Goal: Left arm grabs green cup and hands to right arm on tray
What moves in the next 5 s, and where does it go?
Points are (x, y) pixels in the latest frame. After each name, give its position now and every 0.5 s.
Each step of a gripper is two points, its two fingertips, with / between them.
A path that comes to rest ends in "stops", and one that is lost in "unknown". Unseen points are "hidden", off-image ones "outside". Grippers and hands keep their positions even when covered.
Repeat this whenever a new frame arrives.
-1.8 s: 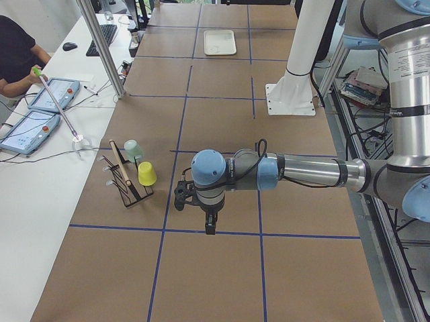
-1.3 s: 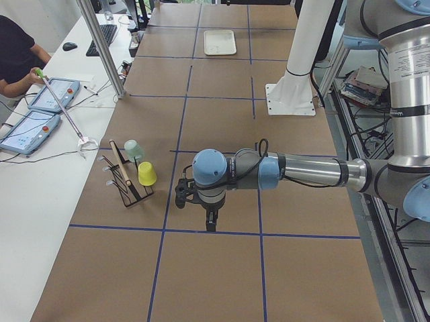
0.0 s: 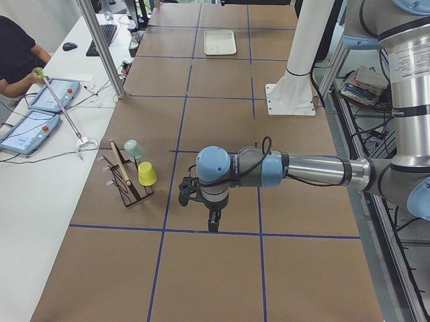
pale green cup: (134, 150) (134, 150) (134, 150) (134, 150) (134, 150) (134, 150) (134, 150) (134, 150) (134, 150) (133, 150) (137, 138)
robot's left gripper: (215, 228)/(219, 204) (211, 226)/(216, 203) (192, 194)/(196, 171) (159, 160)/(164, 141) (138, 146)/(141, 130) (129, 148)/(133, 133) (130, 151)/(134, 137) (131, 155)/(135, 141) (131, 157)/(135, 143) (132, 156)/(134, 145) (129, 147)/(131, 136)

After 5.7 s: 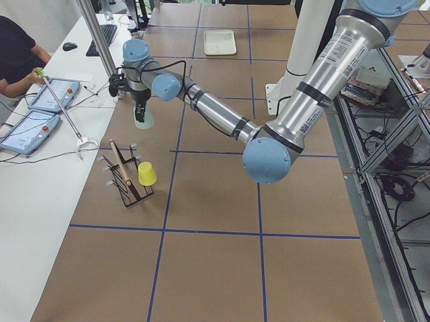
pale green cup: (144, 118) (173, 92) hidden hidden hidden (237, 40) (238, 38) (239, 37) (240, 34) stops
robot's left gripper: (145, 119)/(146, 106) (173, 96)/(173, 83) (191, 79)/(189, 66) (207, 66)/(204, 52) (223, 58)/(219, 45) (236, 51)/(232, 39) (239, 48)/(235, 36) (239, 47)/(235, 35) (241, 44)/(237, 33) stops
robot's right gripper: (224, 7)/(220, 5) (218, 18)/(214, 16) (217, 35)/(215, 36) (223, 32)/(223, 38) (230, 26)/(230, 37) (236, 20)/(237, 36) (233, 17)/(234, 34) (234, 18)/(236, 35) (236, 20)/(238, 36) (237, 27)/(238, 33) (237, 30)/(238, 31)

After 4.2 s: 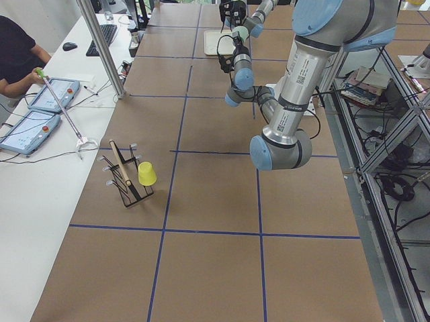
pale green cup: (241, 34) (240, 33) (239, 32) (232, 30) (219, 28) (205, 26) (210, 26) (217, 30) (219, 34) stops
robot's left gripper: (241, 43)/(237, 32) (241, 43)/(237, 32) (242, 45)/(236, 30) (239, 49)/(233, 34) (228, 57)/(221, 41) (214, 71)/(207, 55) (204, 92)/(199, 76) (202, 98)/(200, 83) stops
robot's right gripper: (237, 21)/(238, 36) (237, 30)/(238, 32) (237, 30)/(237, 31) (234, 28)/(234, 28) (214, 27)/(214, 27) (203, 22)/(203, 22) (209, 25)/(209, 25) (219, 34)/(219, 34) (220, 36)/(220, 35) (220, 39)/(220, 38) (219, 38)/(219, 34)

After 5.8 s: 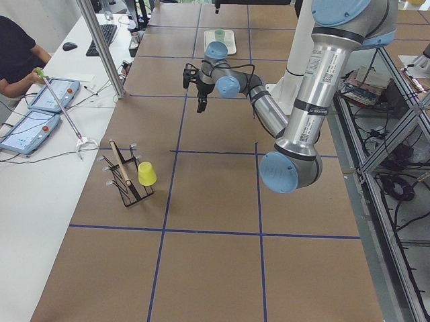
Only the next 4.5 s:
robot's left gripper: (198, 116)/(199, 101) (200, 156)/(206, 139) (204, 204)/(215, 184) (217, 224)/(225, 201) (219, 225)/(225, 201) (222, 226)/(226, 202) (223, 226)/(228, 202) (224, 228)/(228, 204) (225, 232)/(228, 207) (225, 234)/(228, 210)
robot's right gripper: (217, 12)/(217, 6) (218, 6)/(217, 0) (219, 4)/outside (220, 4)/outside (222, 8)/(219, 2) (223, 7)/(221, 2) (227, 1)/outside stops

